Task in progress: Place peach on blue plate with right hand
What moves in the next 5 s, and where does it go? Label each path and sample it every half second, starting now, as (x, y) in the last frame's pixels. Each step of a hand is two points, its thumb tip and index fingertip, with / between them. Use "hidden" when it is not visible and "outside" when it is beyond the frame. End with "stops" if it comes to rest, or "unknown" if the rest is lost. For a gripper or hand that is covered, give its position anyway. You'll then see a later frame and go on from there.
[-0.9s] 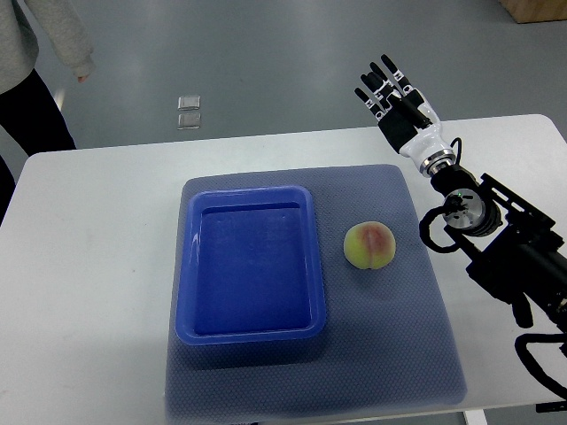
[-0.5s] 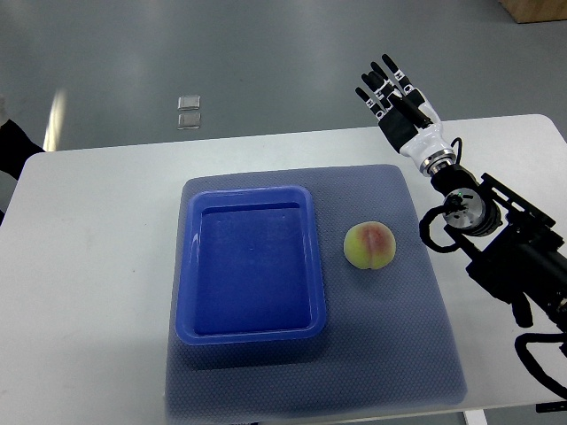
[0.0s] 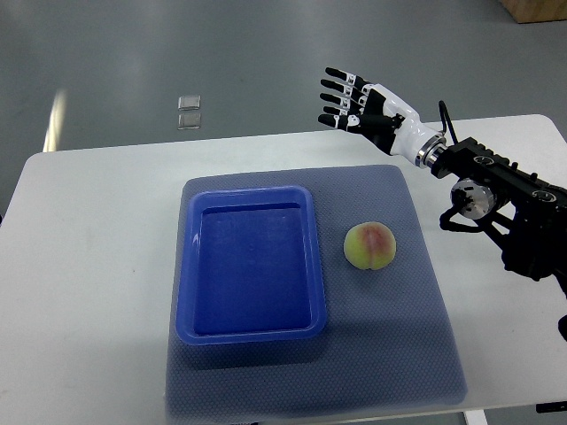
yellow-red peach: (369, 245) (369, 245) (369, 245) (369, 245) (369, 245) (371, 234) (333, 210) (268, 182) (232, 191) (242, 244) (249, 256)
black and white robot hand: (320, 118)/(327, 70) (351, 204)/(313, 153) (383, 225)/(335, 179) (381, 251)/(339, 202) (376, 267)/(340, 221) (370, 256)/(342, 219) (330, 229)/(305, 196) (266, 202)/(239, 169) (229, 212)/(203, 179) (237, 262)/(214, 233) (247, 274)/(216, 232)

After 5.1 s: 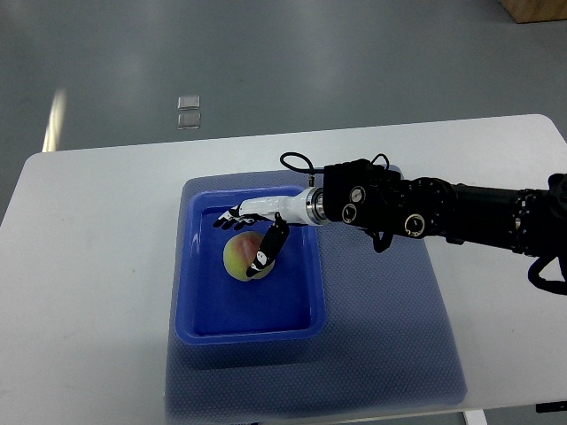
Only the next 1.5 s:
black and white robot hand: (248, 274)/(214, 225) (255, 166)/(230, 106) (346, 77)/(362, 49) (399, 84)/(413, 70)

